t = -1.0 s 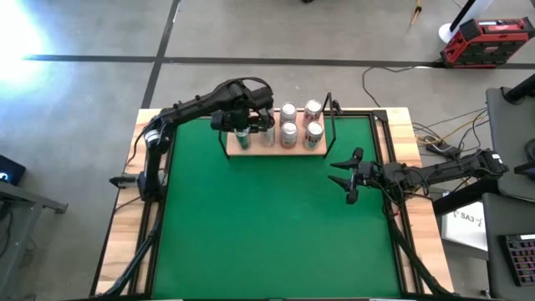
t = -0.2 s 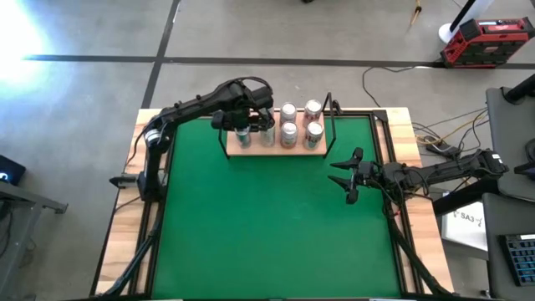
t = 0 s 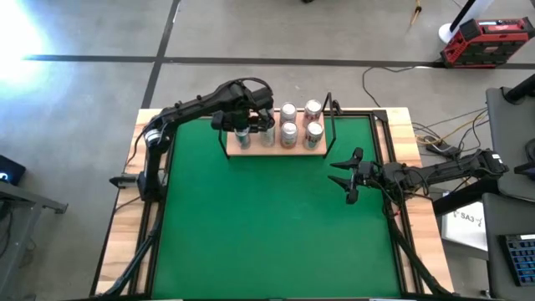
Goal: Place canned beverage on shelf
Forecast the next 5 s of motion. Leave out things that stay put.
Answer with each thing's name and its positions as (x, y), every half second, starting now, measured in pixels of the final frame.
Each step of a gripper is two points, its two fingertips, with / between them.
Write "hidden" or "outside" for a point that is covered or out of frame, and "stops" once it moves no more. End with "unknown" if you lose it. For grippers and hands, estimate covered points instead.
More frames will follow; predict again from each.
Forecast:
robot's left gripper: (236, 130)/(249, 131) (235, 131)/(249, 132) (235, 130)/(252, 131) (228, 130)/(247, 131) (196, 148)/(215, 153) (211, 151)/(220, 163) (215, 152)/(221, 166) (211, 153)/(216, 169) (209, 156)/(214, 173) stops

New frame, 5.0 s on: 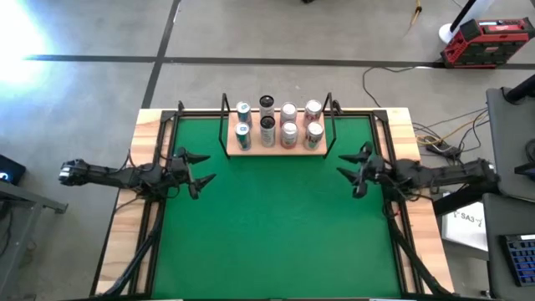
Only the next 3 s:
robot's right gripper: (334, 169)/(336, 158) (345, 154)/(349, 144) (347, 142)/(352, 134) (349, 136)/(356, 128) stops

